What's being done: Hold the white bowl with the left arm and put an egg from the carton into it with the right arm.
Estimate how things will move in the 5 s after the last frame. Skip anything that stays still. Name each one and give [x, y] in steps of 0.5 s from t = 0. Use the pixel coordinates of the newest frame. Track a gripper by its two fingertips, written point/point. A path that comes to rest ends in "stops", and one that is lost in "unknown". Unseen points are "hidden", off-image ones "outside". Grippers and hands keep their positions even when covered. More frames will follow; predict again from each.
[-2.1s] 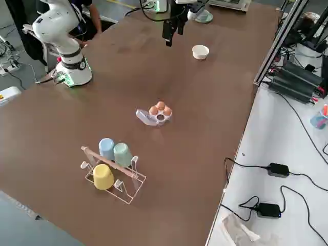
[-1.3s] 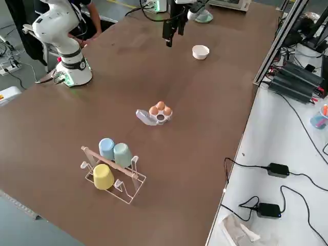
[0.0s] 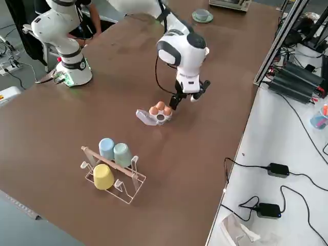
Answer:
left gripper: [173, 109]/[182, 97] [169, 113]/[178, 101] [165, 117]/[173, 105] [164, 118]/[172, 105] [163, 118]/[171, 106] [161, 119]/[170, 106] stops
right gripper: outside outside [209, 27]/[220, 34] [204, 34]/[215, 41] [200, 40]/[211, 46] [199, 43]/[210, 49] [198, 45]/[210, 52] stops

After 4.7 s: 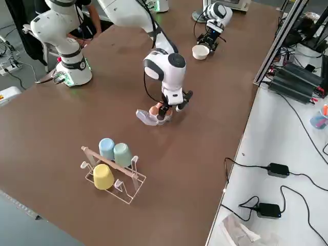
brown egg: [168, 111] [167, 111] [167, 112] [167, 112] [168, 112] [168, 112] [172, 105] [176, 97] [182, 84] [189, 69] [195, 53]
left gripper: [160, 119]/[169, 107] [160, 120]/[169, 107] [160, 120]/[169, 108] [161, 119]/[169, 108] [163, 118]/[170, 108] [164, 116]/[170, 109] [169, 109]/[174, 103] [174, 101]/[179, 94] [180, 88]/[185, 82] [187, 72]/[192, 67] [193, 56]/[199, 51]

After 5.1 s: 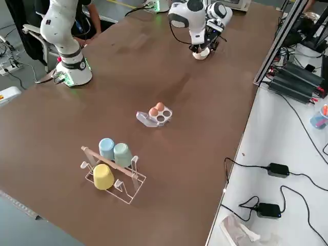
brown egg: [197, 50] [197, 49] [198, 48] [202, 53] hidden hidden hidden [203, 54] stops
left gripper: [195, 53]/[200, 48] [195, 51]/[200, 47] [195, 49]/[200, 46] [194, 49]/[203, 44] [195, 59]/[205, 51] [196, 69]/[206, 57] [182, 69]/[193, 57] [170, 68]/[181, 55] [165, 60]/[176, 47] [160, 52]/[171, 39] [158, 46]/[169, 34]
right gripper: [197, 47]/[209, 53] [197, 47]/[209, 53] [197, 47]/[209, 53] [197, 47]/[209, 53] [200, 44]/[212, 51] [203, 41]/[215, 48] [211, 30]/[223, 37] [217, 22]/[229, 29] outside outside outside

